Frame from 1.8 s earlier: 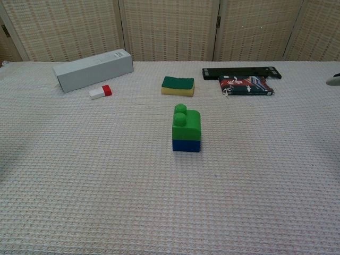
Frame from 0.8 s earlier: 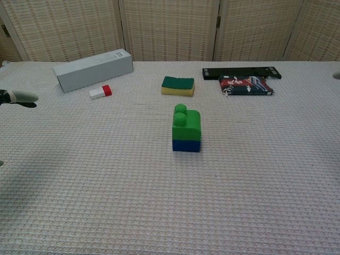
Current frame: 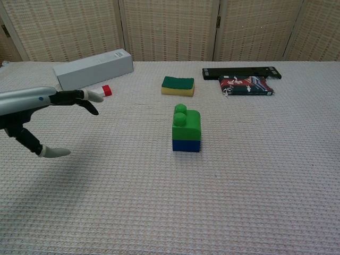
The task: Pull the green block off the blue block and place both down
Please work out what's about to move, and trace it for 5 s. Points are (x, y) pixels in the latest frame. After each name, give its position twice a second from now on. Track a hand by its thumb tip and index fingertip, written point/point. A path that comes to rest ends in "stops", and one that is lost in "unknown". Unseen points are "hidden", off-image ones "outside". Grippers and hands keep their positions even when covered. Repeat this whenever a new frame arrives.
green toy block: (186, 123) (186, 123) (186, 123) (186, 123) (186, 123) (186, 123) (186, 123) (185, 122) (180, 114) (168, 100) (144, 72)
blue toy block: (186, 135) (186, 135) (186, 135) (186, 135) (186, 135) (186, 135) (186, 135) (185, 134) (181, 125) (172, 114) (150, 88)
left robot hand: (70, 152)/(103, 100) (99, 127)/(122, 94) (120, 124)/(141, 82) (141, 124)/(160, 83) (162, 126)/(178, 91) (174, 129)/(188, 97) (179, 133)/(191, 105) (178, 133)/(189, 109) (173, 124)/(181, 101) (161, 110)/(169, 87) (135, 82)/(144, 57)

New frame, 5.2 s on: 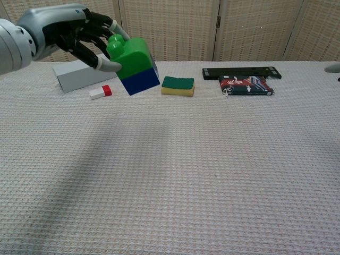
green toy block: (130, 57) (118, 57) (123, 59) (129, 63) (144, 71) (148, 71) (149, 72) (152, 75) (152, 75) (154, 72) (155, 72)
blue toy block: (138, 74) (128, 75) (133, 78) (138, 80) (152, 88) (156, 88) (157, 89) (159, 92) (159, 92) (158, 89) (158, 89)
left robot hand: (121, 67)/(130, 41) (109, 68)/(120, 41) (114, 71)/(125, 44) (119, 73)/(130, 47) (134, 81)/(144, 55) (138, 81)/(148, 56) (139, 82)/(149, 57) (141, 85)/(152, 59) (142, 85)/(152, 59) (144, 82)/(154, 56) (146, 82)/(155, 56)
right robot hand: (339, 125)/(325, 70) (297, 120)/(271, 71) (251, 126)/(235, 85) (214, 117)/(207, 83) (179, 103)/(180, 72) (164, 99)/(167, 72) (164, 104)/(168, 80) (162, 100)/(168, 77) (162, 101)/(168, 78) (161, 98)/(167, 76) (159, 97)/(167, 75)

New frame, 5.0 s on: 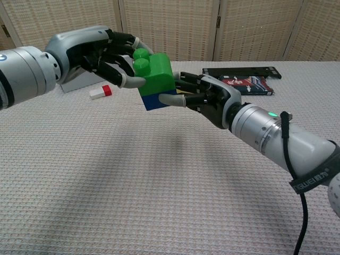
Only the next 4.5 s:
green toy block: (155, 72) (154, 65) (143, 58) (124, 80) (115, 112) (111, 121) (114, 126) (111, 139) stops
blue toy block: (158, 89) (162, 88) (171, 91) (190, 97) (214, 115) (218, 120) (220, 124) (209, 126) (185, 131) (187, 131)
left robot hand: (146, 82)/(155, 56) (146, 73)/(154, 47) (135, 64)/(142, 40) (116, 88)/(122, 61) (108, 121)/(115, 97) (104, 129)/(111, 106) (107, 133)/(114, 112) (104, 145)/(113, 106) (98, 131)/(110, 86) (35, 130)/(56, 69)
right robot hand: (159, 97)/(167, 75) (163, 98)/(171, 74) (172, 103)/(178, 76) (192, 109)/(195, 78) (217, 126)/(215, 96) (222, 131)/(218, 101) (224, 135)/(220, 105) (224, 132)/(217, 88) (241, 117)/(227, 70) (312, 125)/(285, 67)

